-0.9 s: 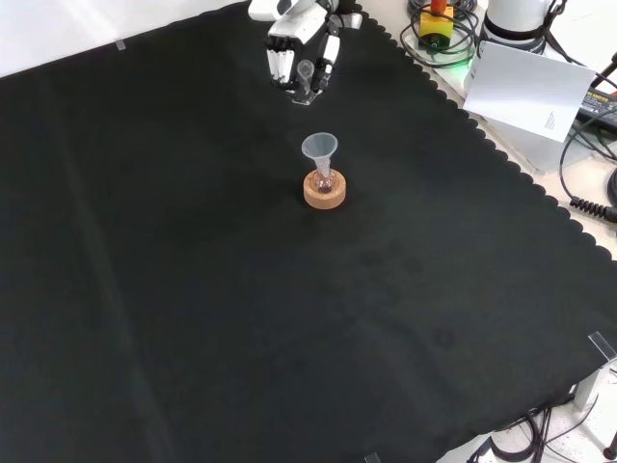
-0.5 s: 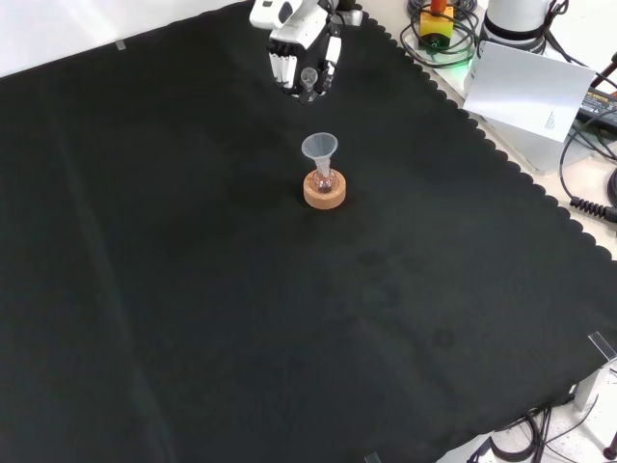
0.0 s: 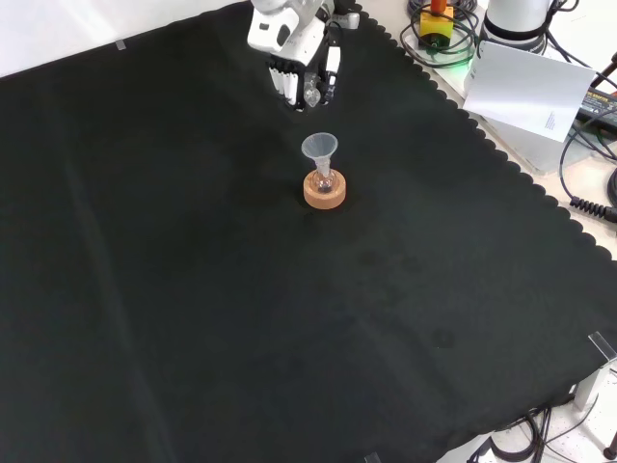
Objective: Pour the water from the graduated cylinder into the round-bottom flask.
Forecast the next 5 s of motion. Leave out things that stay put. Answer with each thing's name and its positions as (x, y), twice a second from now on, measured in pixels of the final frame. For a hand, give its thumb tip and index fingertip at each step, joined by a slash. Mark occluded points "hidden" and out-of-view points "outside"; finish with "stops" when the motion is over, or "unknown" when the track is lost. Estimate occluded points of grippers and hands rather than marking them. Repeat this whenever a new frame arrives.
clear graduated cylinder: (310, 90) (312, 95) (315, 101) (318, 107) (321, 112) (317, 110) (317, 109) (322, 114) stops
white five-fingered robot hand: (324, 99)/(300, 107) (326, 100)/(302, 112) (328, 101)/(305, 116) (330, 103)/(308, 121) stops

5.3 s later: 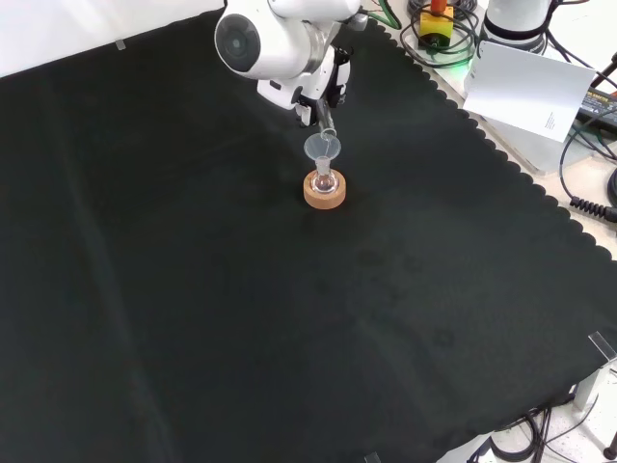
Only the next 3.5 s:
clear graduated cylinder: (324, 116) (323, 114) (320, 110) (320, 109) (321, 109) (322, 109) (320, 106) (315, 100)
white five-fingered robot hand: (334, 103)/(313, 123) (333, 101)/(312, 120) (330, 97)/(309, 117) (330, 96)/(309, 115) (331, 95)/(310, 115) (332, 98)/(312, 116) (331, 98)/(309, 114) (327, 95)/(305, 111)

